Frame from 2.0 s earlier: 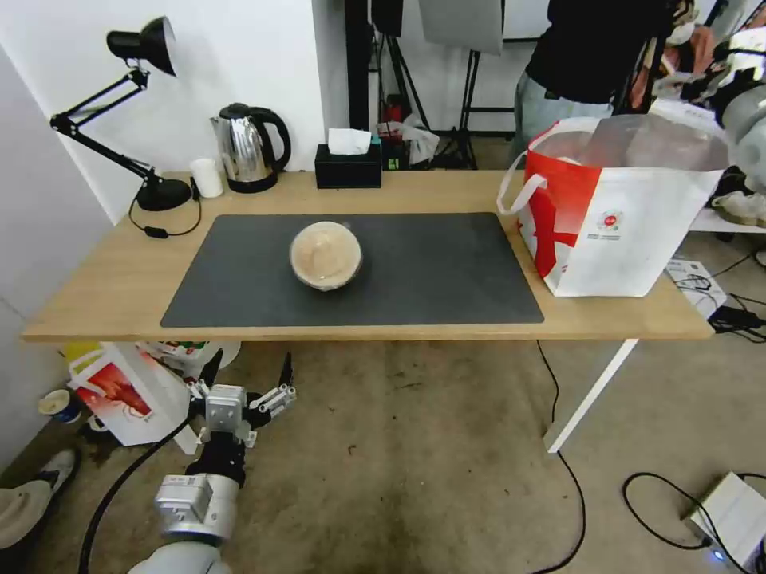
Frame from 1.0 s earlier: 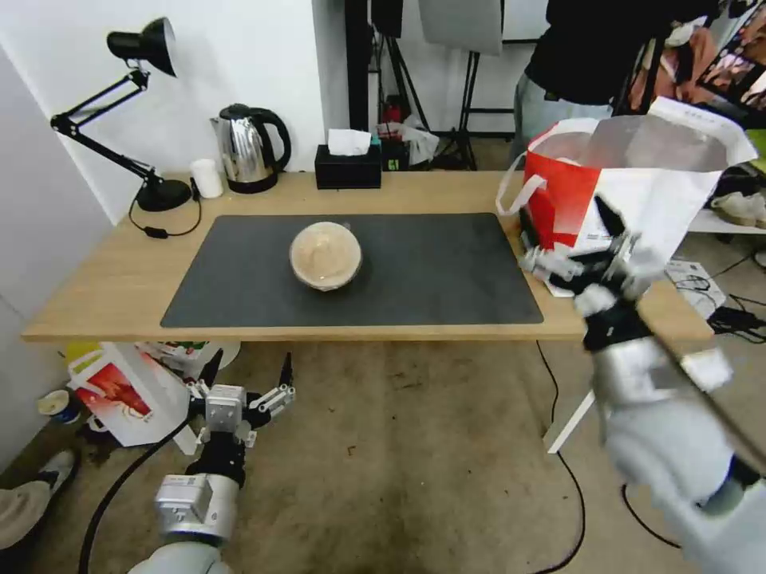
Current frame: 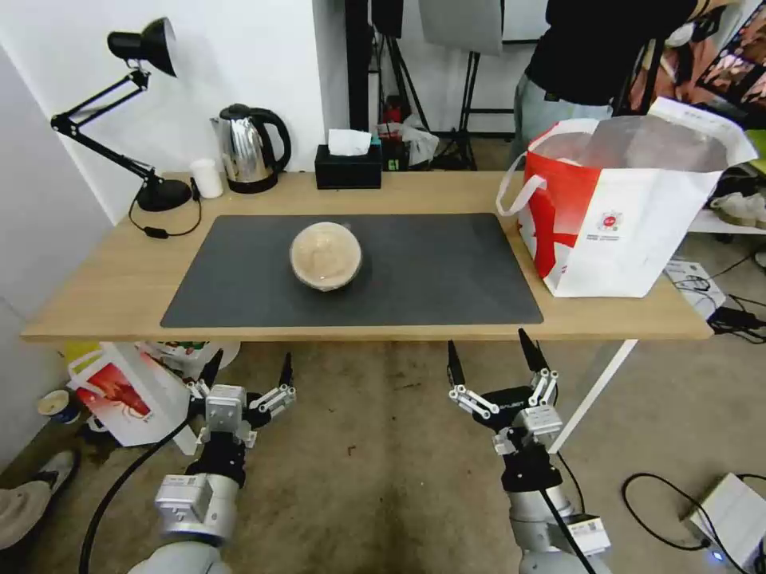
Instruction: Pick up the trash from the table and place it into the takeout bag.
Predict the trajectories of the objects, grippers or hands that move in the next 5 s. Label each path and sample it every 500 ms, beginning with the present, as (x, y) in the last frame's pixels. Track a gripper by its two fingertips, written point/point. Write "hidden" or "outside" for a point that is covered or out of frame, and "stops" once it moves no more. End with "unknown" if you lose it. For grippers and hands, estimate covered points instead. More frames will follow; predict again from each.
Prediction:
robot's left gripper: (224, 353)/(288, 356) (224, 353)/(288, 356) (224, 353)/(288, 356) (224, 353)/(288, 356) (224, 352)/(288, 354) (219, 320)/(293, 313) (200, 304)/(278, 289) (171, 307)/(244, 292) (221, 314)/(268, 290) (256, 296)/(282, 261) (262, 287)/(279, 247)
robot's right gripper: (519, 330)/(451, 342) (517, 346)/(450, 357) stops

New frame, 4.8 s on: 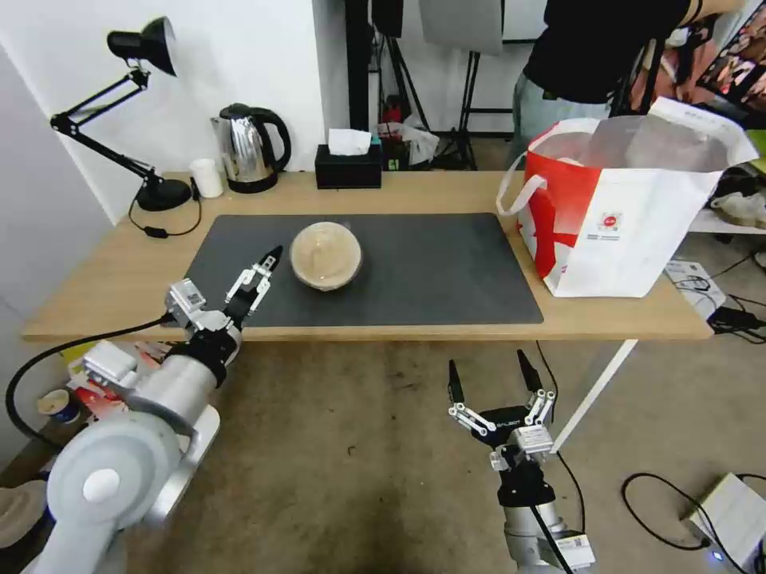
robot's left gripper: (263, 289)/(283, 251) (259, 287)/(276, 247) (252, 294)/(272, 256) (263, 293)/(283, 257) (275, 291)/(296, 255) (281, 293)/(303, 257) (288, 289)/(311, 254) (295, 288)/(320, 253) (298, 287)/(322, 253) (306, 287)/(331, 252) (311, 278)/(328, 254)

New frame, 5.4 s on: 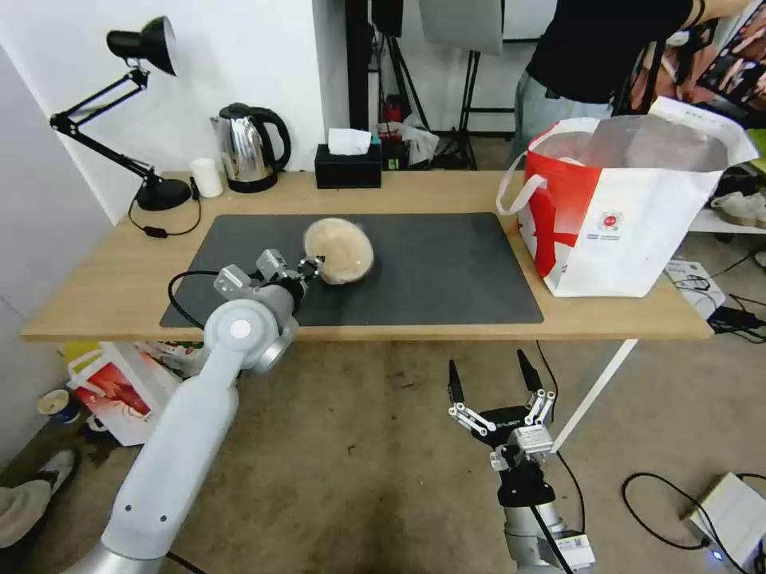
round beige takeout bowl: (339, 251) (340, 246) (337, 233) (351, 184) (409, 131) (467, 78) (502, 66) (531, 64) (565, 59) (587, 66) (579, 98)
robot's left gripper: (318, 268)/(324, 260) (315, 263)/(315, 263) (313, 253)/(313, 253) (318, 211)/(318, 211) (346, 160)/(346, 160) (416, 98)/(416, 97) (498, 62)/(498, 62) (501, 74)/(502, 73) (528, 71)/(528, 71) (541, 81)/(541, 80) (532, 114)/(532, 114)

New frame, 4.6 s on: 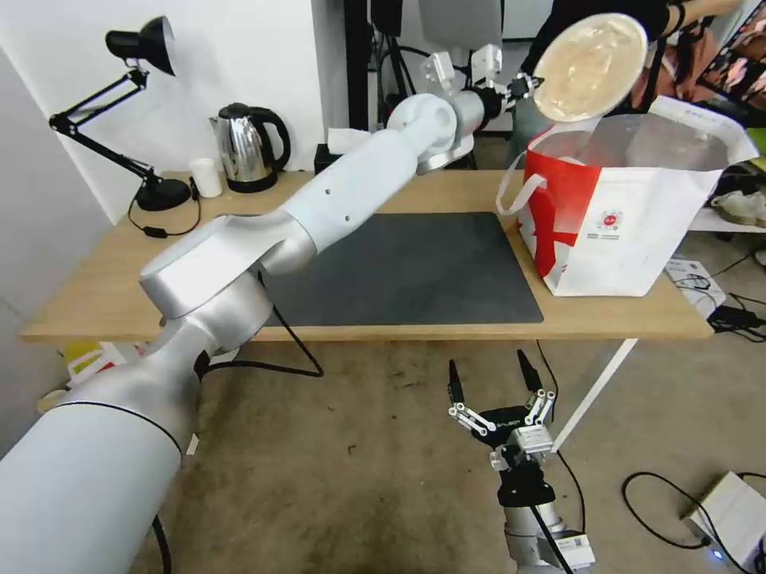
round beige takeout bowl: (590, 68) (576, 105) (571, 124) (582, 126) (578, 124) (570, 136) stops
robot's left gripper: (542, 88)/(542, 88) (530, 116)/(530, 116) (527, 135)/(527, 135) (537, 137)/(537, 137) (532, 138)/(550, 133) (518, 137)/(563, 128) (517, 140)/(568, 132) (536, 141)/(589, 139) (548, 129)/(604, 124) (547, 122)/(605, 116) (547, 121)/(604, 116)

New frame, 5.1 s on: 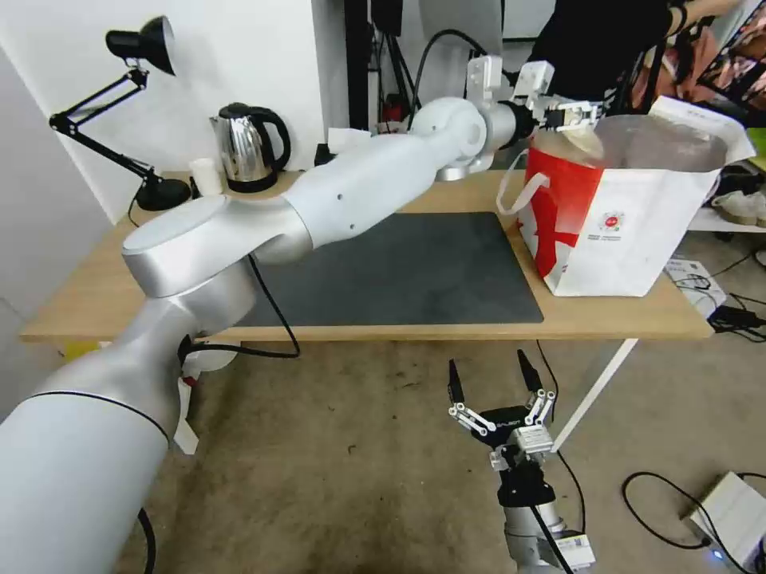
robot's left gripper: (547, 113)/(605, 108) (570, 93)/(635, 81) (574, 62)/(644, 45) (467, 11)/outside (313, 53)/(363, 58) (224, 139)/(283, 150) (181, 234)/(257, 239) (214, 289)/(285, 290) (265, 351)/(328, 352) (262, 369)/(323, 368) (265, 373)/(325, 372)

